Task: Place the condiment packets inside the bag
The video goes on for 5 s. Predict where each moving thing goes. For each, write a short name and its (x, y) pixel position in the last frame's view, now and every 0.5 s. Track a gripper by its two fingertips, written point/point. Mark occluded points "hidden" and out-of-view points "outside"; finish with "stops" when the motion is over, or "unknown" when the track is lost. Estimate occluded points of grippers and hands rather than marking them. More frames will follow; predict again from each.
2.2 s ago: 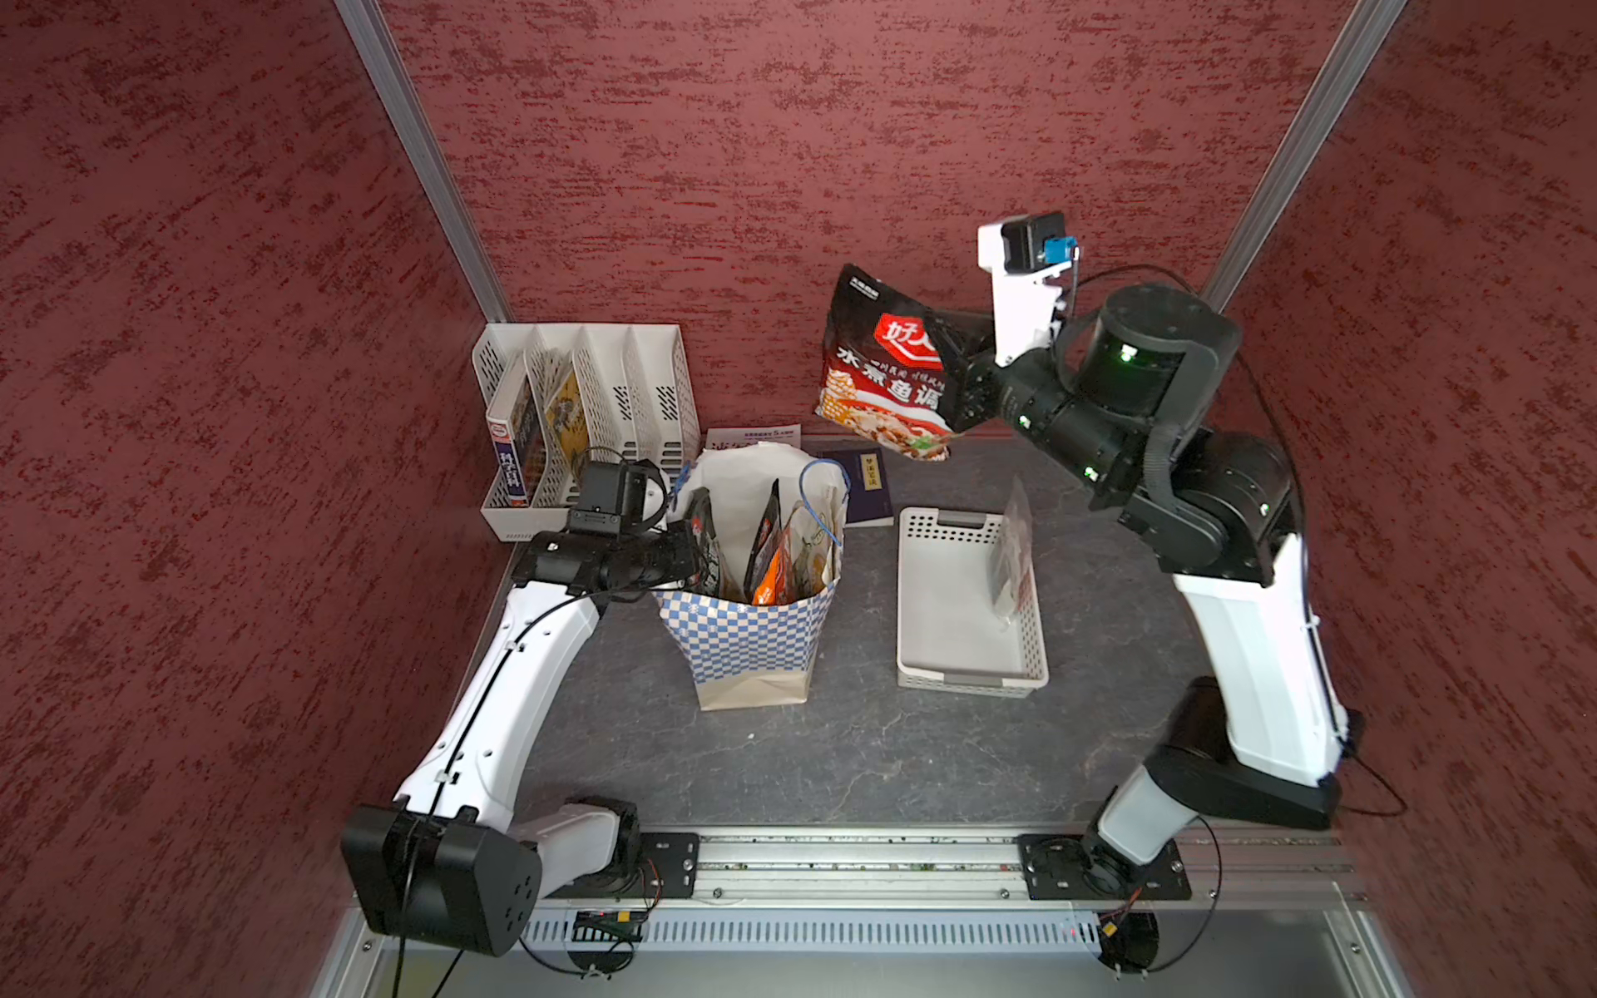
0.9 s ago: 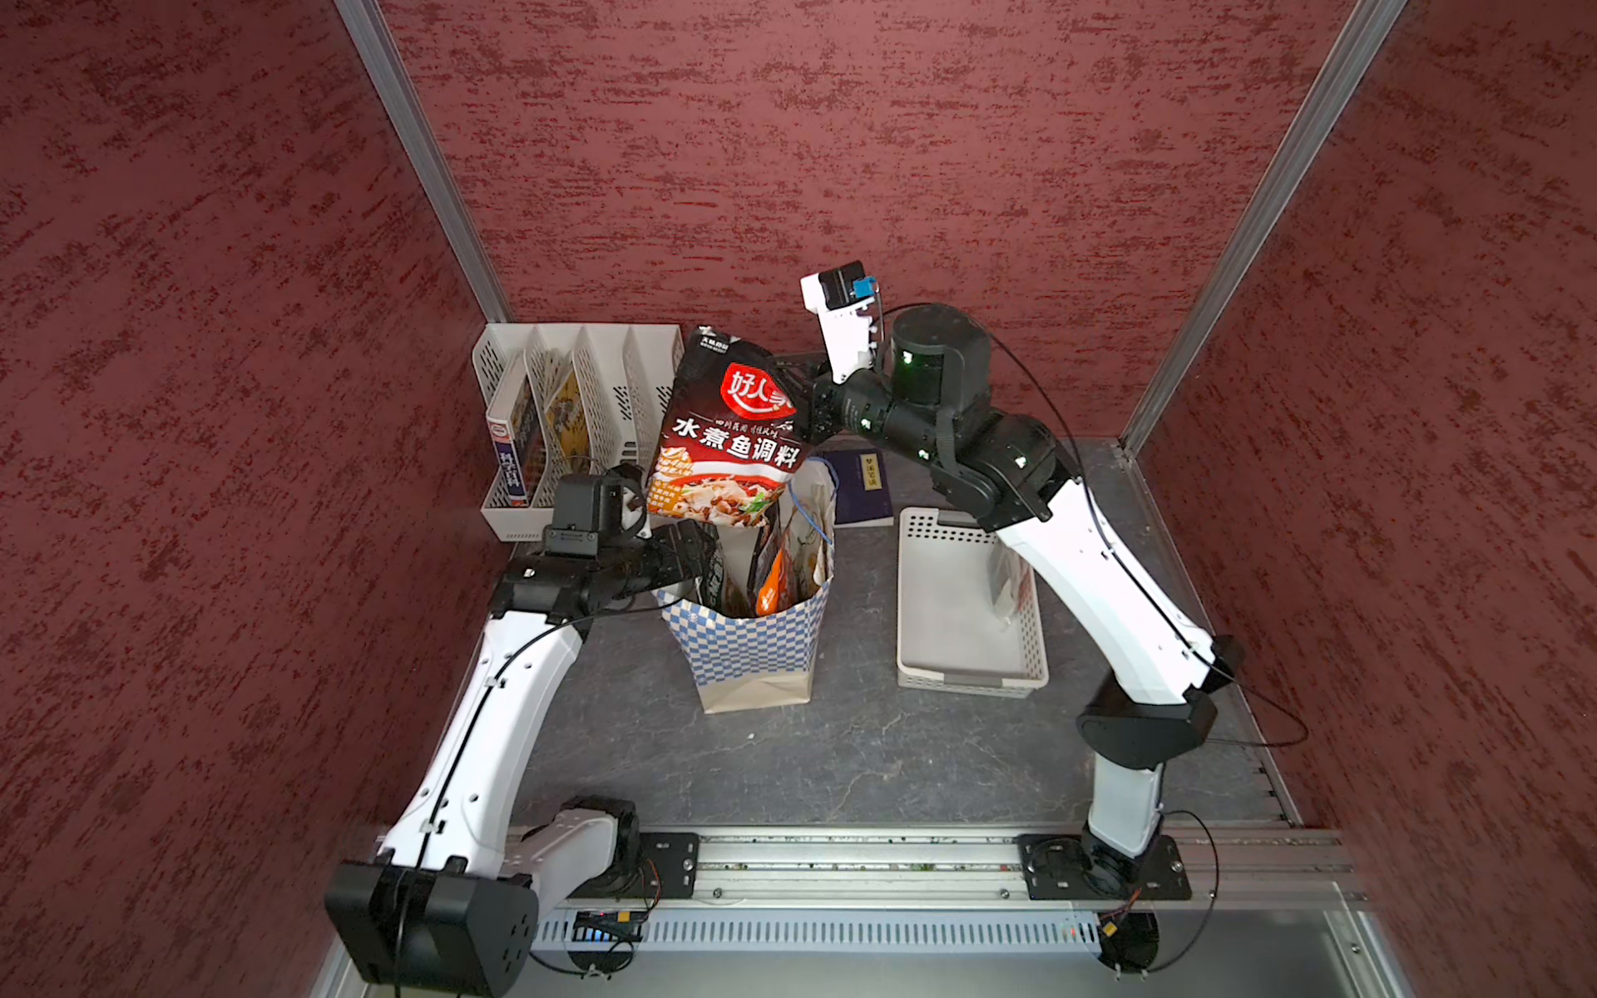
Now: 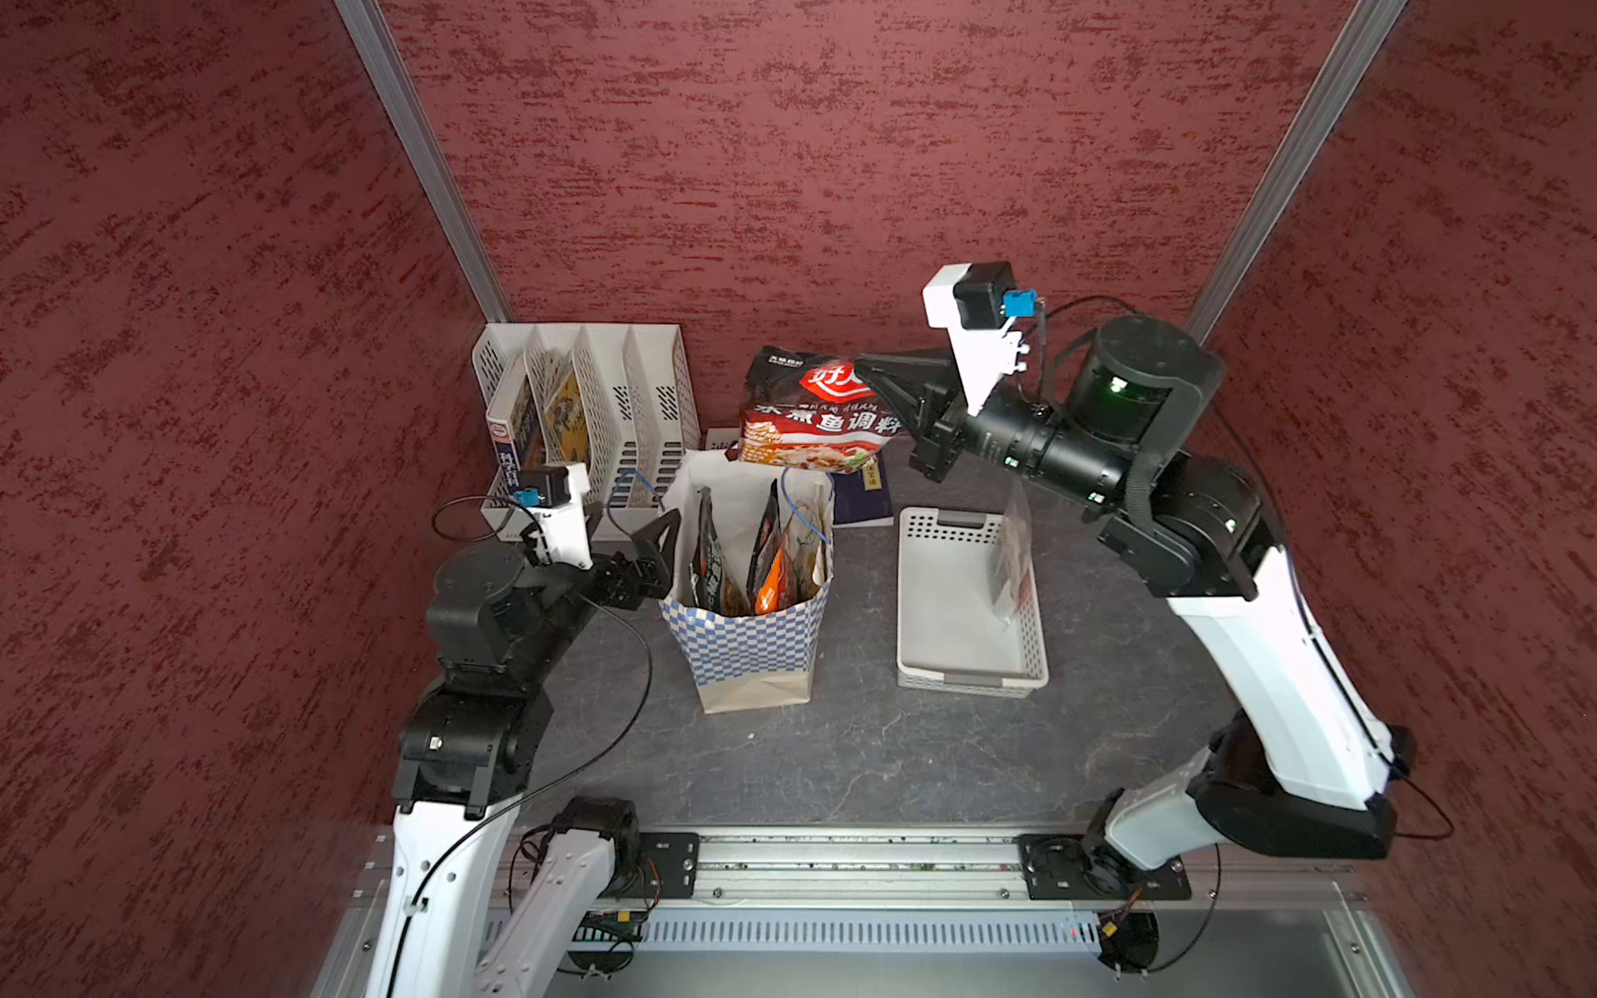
black and red seasoning packet: (818, 412) (826, 516) (818, 521) (787, 502) (692, 416) (697, 426) (699, 447) (711, 464) (719, 507) (712, 548) (706, 558)
robot's left gripper: (607, 505)/(680, 514) (763, 486)/(787, 578) (795, 469)/(821, 518) (804, 481)/(805, 482) (679, 404)/(681, 404) (703, 427)/(703, 427) (702, 444)/(703, 444) (714, 465)/(715, 465) (713, 471)/(730, 472) (653, 446)/(726, 442) (621, 526)/(688, 510)
robot's right gripper: (856, 366)/(857, 364) (863, 407)/(865, 406) (857, 423)/(858, 421) (850, 435)/(862, 413) (883, 438)/(925, 406) (923, 474)/(966, 450) (928, 492)/(971, 471) (925, 502)/(968, 483) (925, 504)/(968, 485) (931, 500)/(979, 490) (991, 542)/(1039, 553)

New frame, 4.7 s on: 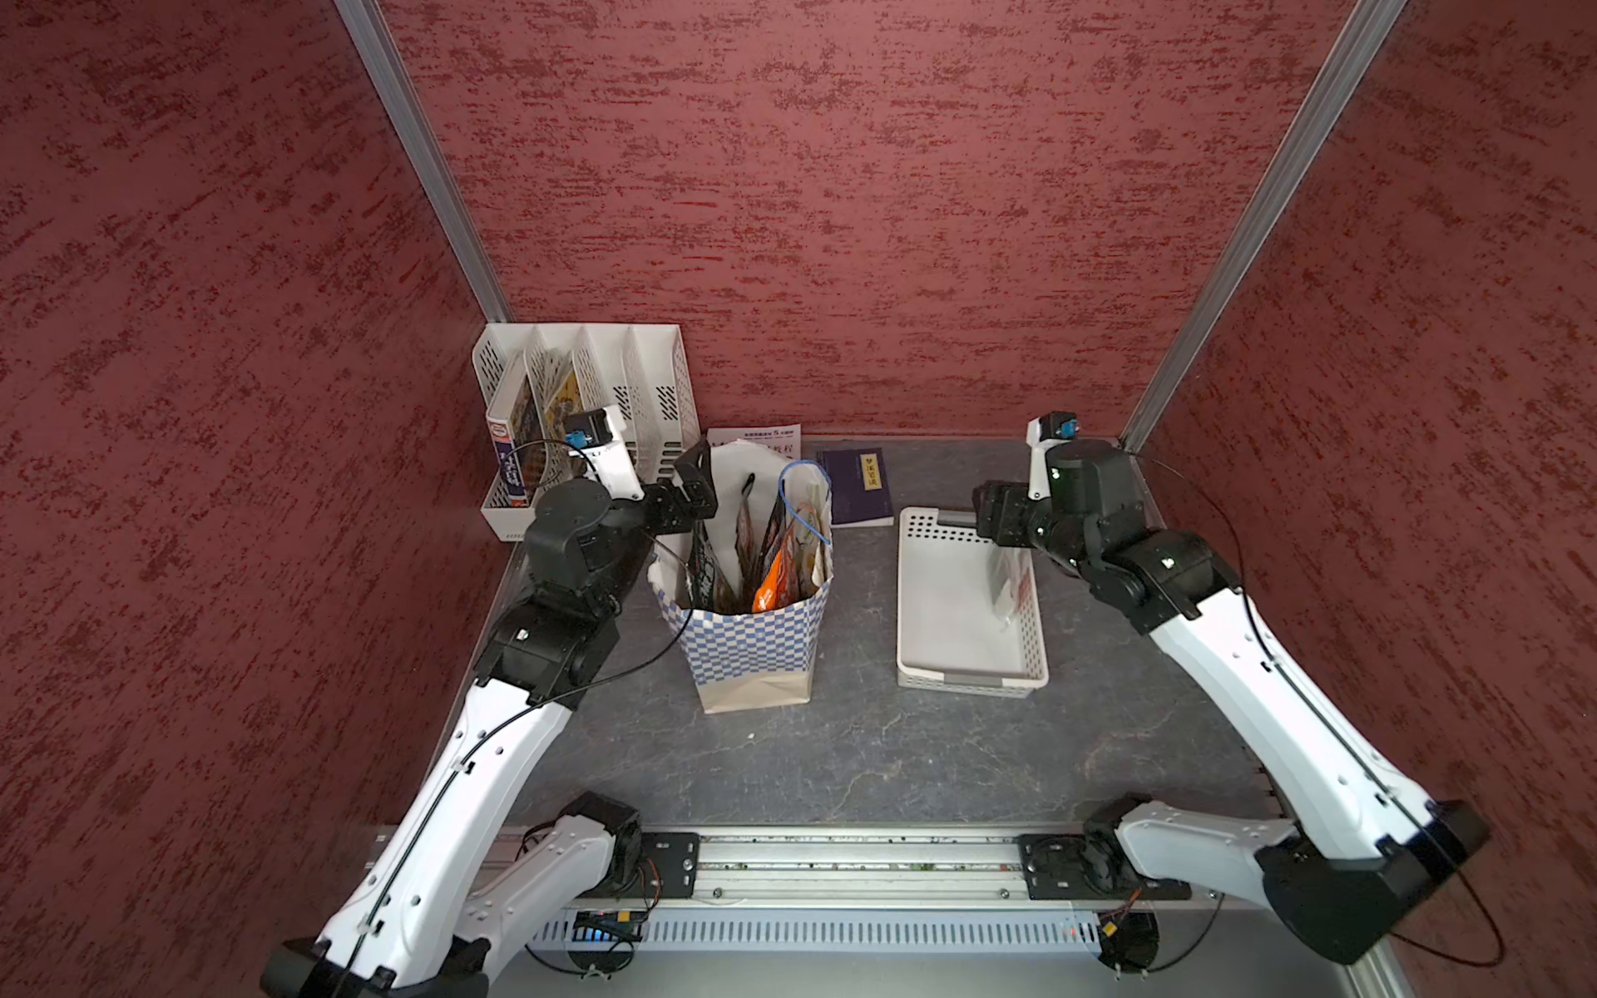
clear condiment packet: (1011, 551) (1005, 544) (1000, 537) (977, 517) (883, 443) (806, 415) (758, 455) (717, 493) (711, 521) (722, 546) (728, 565)
robot's left gripper: (635, 455)/(707, 446) (601, 547)/(669, 528) (590, 554)/(659, 533) (601, 547)/(670, 530) (620, 542)/(690, 536) (638, 553)/(704, 546) (668, 556)/(686, 551) stops
robot's right gripper: (974, 495)/(1028, 499) (984, 549)/(1025, 558) (1003, 560)/(1004, 560) (992, 537)/(993, 537) (920, 445)/(922, 444) (735, 428)/(737, 427) (697, 460)/(699, 458) (698, 466)/(699, 465) (705, 489)/(706, 488) (723, 510)/(724, 510) (715, 546)/(718, 545)

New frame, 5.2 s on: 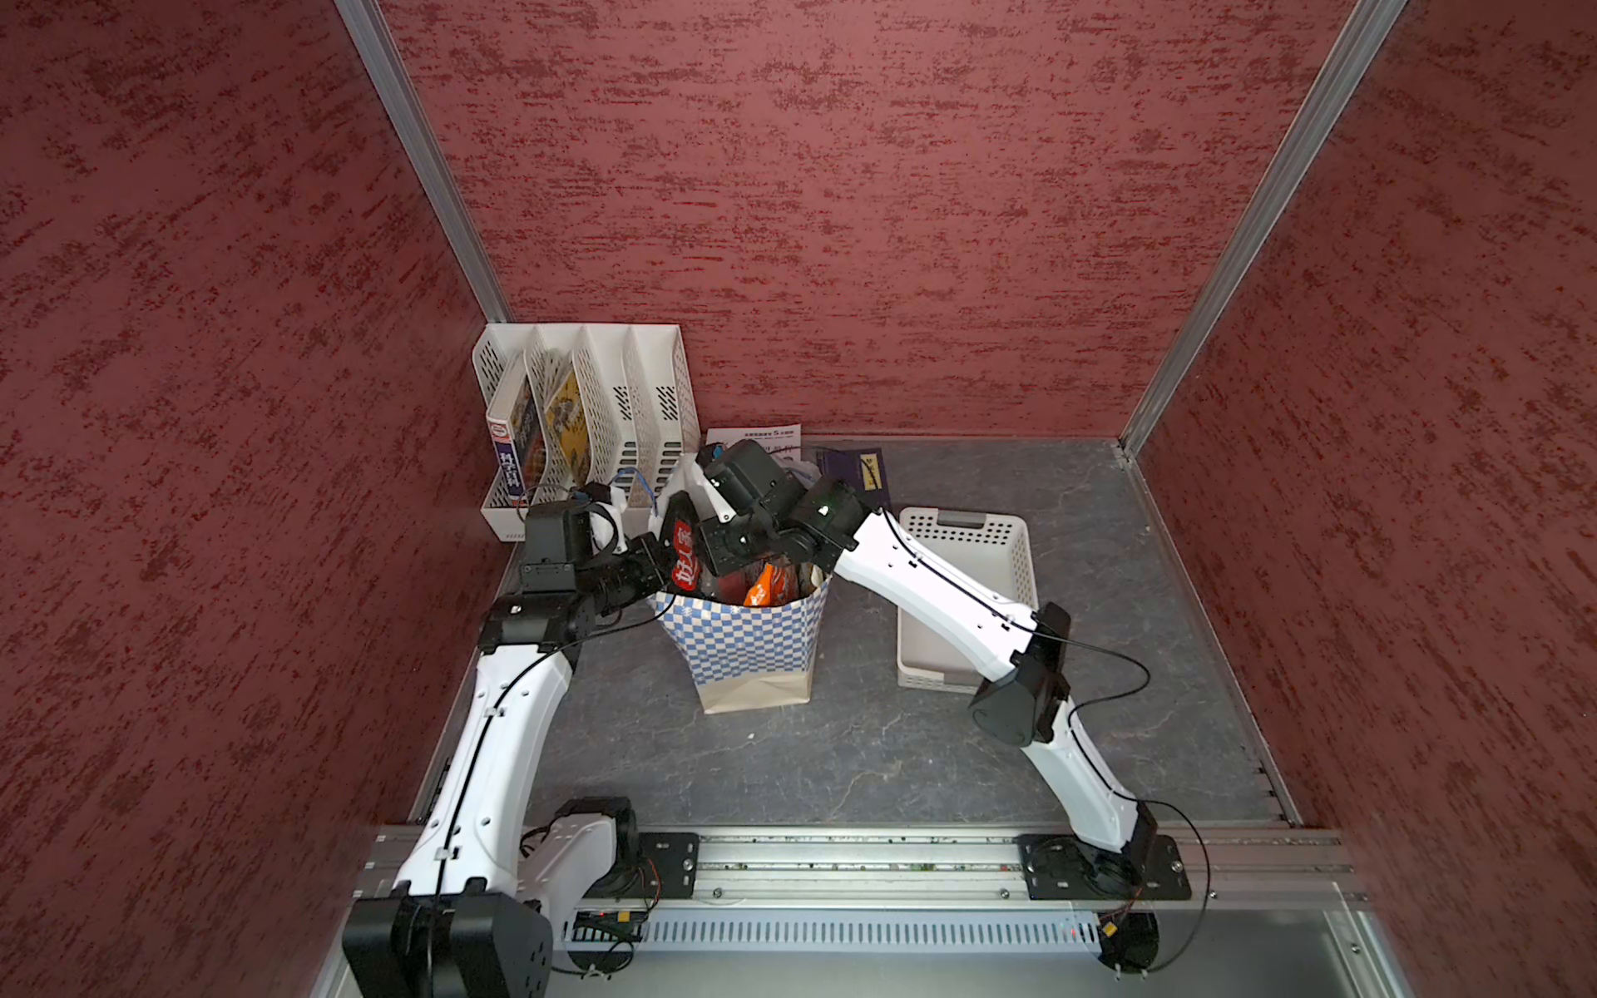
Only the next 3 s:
robot's left gripper: (675, 555)/(677, 555) (670, 555)/(700, 543) (599, 509)/(664, 491) (486, 551)/(544, 507) (609, 550)/(672, 546) (623, 560)/(682, 560) (626, 547)/(683, 547)
robot's right gripper: (699, 546)/(724, 537) (715, 513)/(762, 494) (836, 495)/(899, 466) (1022, 533)/(1086, 537) (1000, 584)/(1059, 574) (992, 568)/(1049, 558) (1010, 559)/(1067, 558)

